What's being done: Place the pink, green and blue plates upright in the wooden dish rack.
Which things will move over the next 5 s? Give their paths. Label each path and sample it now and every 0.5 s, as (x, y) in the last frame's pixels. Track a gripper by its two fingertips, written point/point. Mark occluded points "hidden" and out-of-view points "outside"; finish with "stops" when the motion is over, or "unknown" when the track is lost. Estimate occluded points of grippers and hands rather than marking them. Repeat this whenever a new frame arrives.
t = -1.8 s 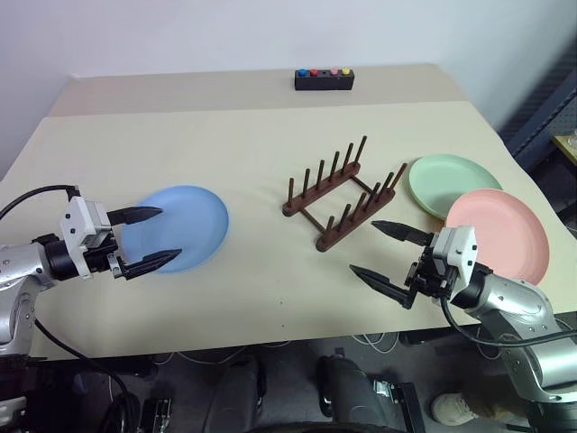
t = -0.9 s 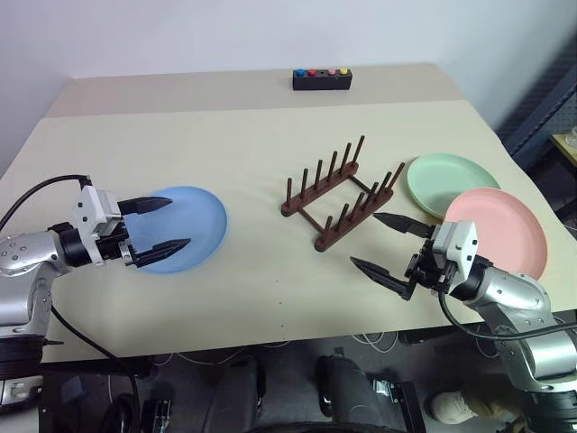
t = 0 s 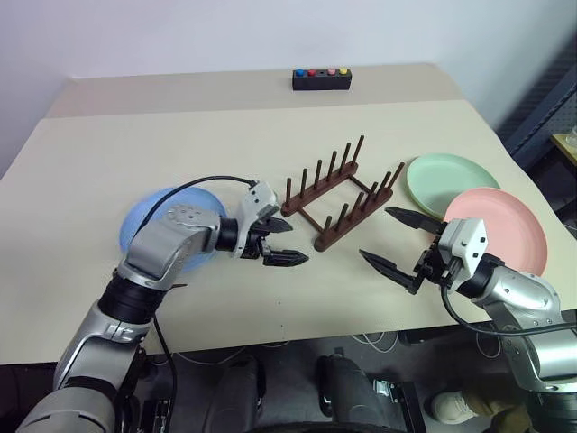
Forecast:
wooden dish rack: (341, 197) (341, 197) (345, 198) (346, 198) (350, 195) (342, 189) (334, 179) (338, 190) (342, 200) stops
left gripper: (293, 228)/(309, 258) (311, 235)/(329, 266) (319, 230)/(340, 258) (320, 229)/(341, 257) (324, 233)/(337, 248) (312, 227)/(318, 236) (295, 211)/(300, 226) (297, 212)/(301, 236) (298, 212)/(302, 247) (293, 220)/(296, 244) (286, 232)/(288, 240)
right gripper: (384, 208)/(359, 250) (390, 207)/(362, 247) (395, 207)/(367, 247) (416, 235)/(393, 277) (425, 245)/(402, 288) (431, 247)/(408, 288) (438, 252)/(415, 291) (435, 250)/(412, 290) (432, 248)/(409, 290) (416, 249)/(400, 279) (393, 253)/(389, 261)

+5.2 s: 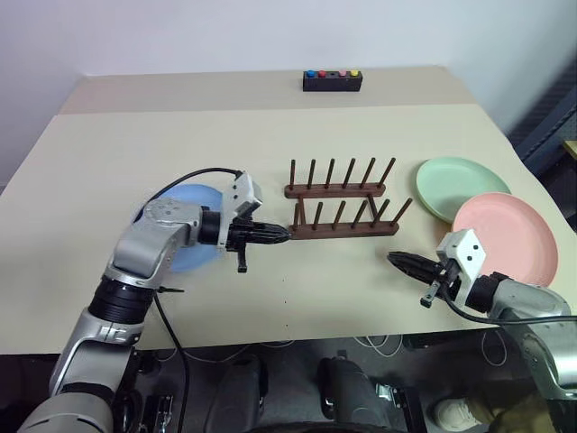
wooden dish rack: (343, 202) (343, 202) (339, 195) (336, 184) (333, 173) (331, 166) stops
left gripper: (289, 233)/(291, 237) (304, 241)/(307, 245) (311, 233)/(314, 236) (309, 220)/(312, 224) (307, 207)/(310, 211) (306, 198)/(309, 202) (308, 196)/(311, 200) (310, 194)/(312, 198) (288, 174)/(294, 200) (275, 163)/(279, 202) (279, 161)/(277, 207)
right gripper: (389, 253)/(387, 257) (384, 250)/(382, 253) (376, 226)/(374, 229) (374, 213)/(372, 217) (371, 201)/(369, 205) (370, 194)/(368, 198) (369, 202)/(367, 205) (369, 209)/(367, 212) (422, 186)/(397, 212) (461, 207)/(428, 235) (487, 239)/(452, 262)

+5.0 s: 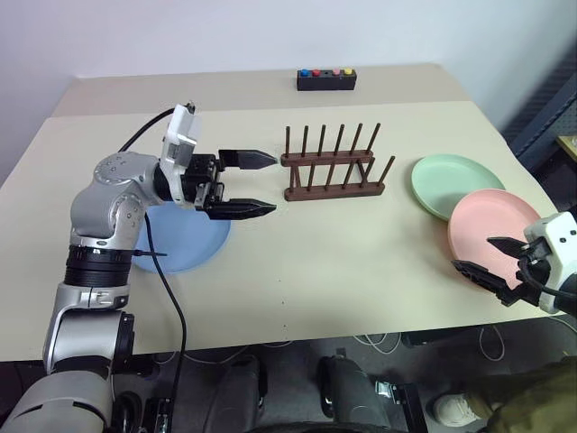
pink plate: (499, 239) (499, 239) (500, 231) (478, 173) (451, 96) (423, 61) (414, 75) (405, 89) (398, 104) (389, 123) (385, 131)
green plate: (457, 189) (457, 189) (475, 180) (461, 186) (456, 187) stops
left gripper: (279, 161)/(277, 207) (280, 171)/(279, 216) (279, 172)/(279, 217) (274, 164)/(276, 208) (268, 156)/(274, 198) (265, 151)/(273, 192) (265, 150)/(274, 192) stops
right gripper: (487, 239)/(452, 262) (474, 253)/(439, 272) (470, 249)/(464, 253) (468, 176)/(464, 180) (466, 81)/(464, 85) (451, 37)/(450, 41) (440, 54)/(439, 58) (428, 71)/(428, 75) (423, 82)/(423, 86) (439, 69)/(444, 71) (481, 93)/(486, 96)

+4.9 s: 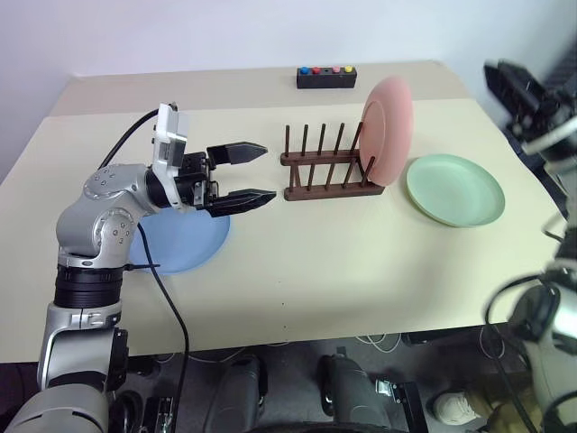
green plate: (453, 189) (453, 189) (455, 190) (472, 169) (502, 42) (409, 12) (359, 54) (351, 83) (346, 108) (344, 125) (349, 129)
left gripper: (269, 151)/(277, 193) (272, 156)/(280, 198) (273, 162)/(279, 205) (272, 176)/(277, 217) (273, 174)/(278, 216) (270, 178)/(278, 219) stops
right gripper: (485, 66)/(501, 61) (466, 182)/(438, 206) (451, 211)/(432, 227) (457, 182)/(452, 186) (511, 30)/(511, 31) (441, 0)/(443, 0) (377, 40)/(380, 40) (361, 69)/(365, 70) (354, 95)/(358, 95) (350, 99)/(358, 100) (350, 74)/(363, 70)

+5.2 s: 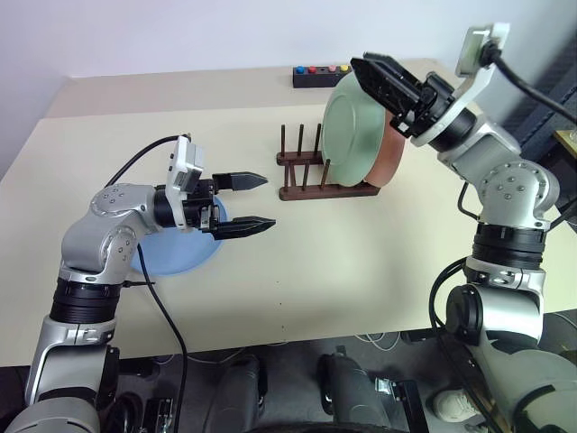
left gripper: (269, 181)/(276, 222) (269, 181)/(276, 222) (259, 175)/(267, 215) (205, 155)/(222, 188) (142, 161)/(169, 182) (97, 180)/(133, 194) (116, 202)/(133, 211) (148, 215)/(142, 219) (152, 216)/(142, 220) (145, 215)/(138, 218) (145, 208)/(142, 210)
right gripper: (351, 60)/(364, 53) (349, 76)/(365, 65) (345, 114)/(362, 84) (331, 215)/(342, 162) (325, 221)/(332, 166) (324, 222)/(334, 175) (332, 232)/(338, 185) (335, 233)/(338, 183) (333, 233)/(339, 184) stops

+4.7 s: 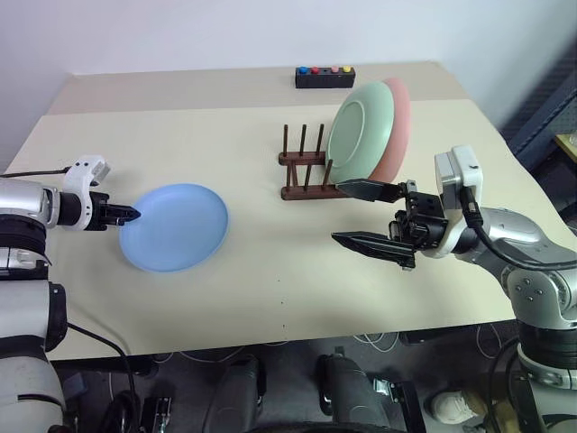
blue plate: (174, 227) (185, 218) (188, 167) (204, 135) (230, 133) (252, 108) (257, 82) (261, 73) (270, 70) (279, 68) (315, 31)
left gripper: (141, 215)/(137, 216) (149, 204)/(146, 206) (149, 170)/(147, 173) (161, 148)/(159, 151) (184, 142)/(182, 146) (201, 127)/(200, 132) (205, 114)/(206, 120) (209, 108)/(210, 113) (215, 103)/(216, 109) (223, 97)/(222, 108) (200, 107)/(208, 118)
right gripper: (331, 235)/(334, 186) (330, 235)/(335, 186) (325, 217)/(336, 165) (316, 202)/(327, 150) (311, 197)/(305, 152) (305, 179)/(293, 138) (300, 162)/(291, 120) (287, 162)/(279, 121) (279, 161)/(273, 136) (279, 156)/(276, 151) (292, 114)/(290, 108)

